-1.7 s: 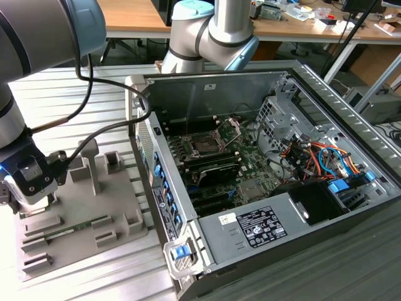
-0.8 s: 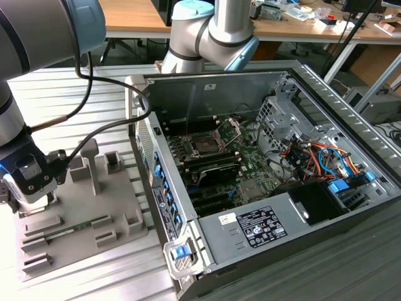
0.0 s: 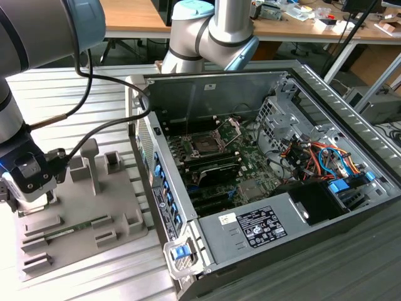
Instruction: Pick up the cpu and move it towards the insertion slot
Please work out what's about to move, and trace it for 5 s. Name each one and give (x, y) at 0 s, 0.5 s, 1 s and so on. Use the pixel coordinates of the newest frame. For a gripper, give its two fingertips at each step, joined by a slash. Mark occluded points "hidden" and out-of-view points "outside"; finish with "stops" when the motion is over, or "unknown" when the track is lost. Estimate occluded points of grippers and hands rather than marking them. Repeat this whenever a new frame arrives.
silver CPU chip: (32, 202) (31, 201) (31, 200) (30, 199) (29, 198) (29, 196) (28, 195) (28, 195) (27, 193) stops
gripper: (49, 198)/(19, 208) (49, 197)/(19, 207) (48, 197)/(18, 206) (48, 196)/(17, 205) (47, 195)/(17, 204) (47, 194)/(16, 203) (46, 193)/(15, 202) (46, 192)/(14, 201) (45, 190)/(14, 200) stops

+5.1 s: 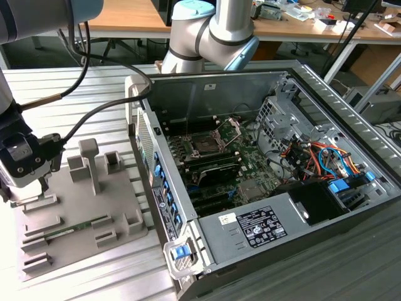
silver CPU chip: (25, 190) (25, 189) (24, 188) (23, 187) (23, 187) (23, 187) (22, 186) (21, 185) (20, 183) stops
gripper: (44, 188)/(12, 198) (44, 187)/(11, 197) (43, 186)/(11, 196) (43, 185)/(10, 195) (42, 185)/(10, 194) (42, 185)/(10, 194) (42, 184)/(9, 193) (41, 183)/(8, 192) stops

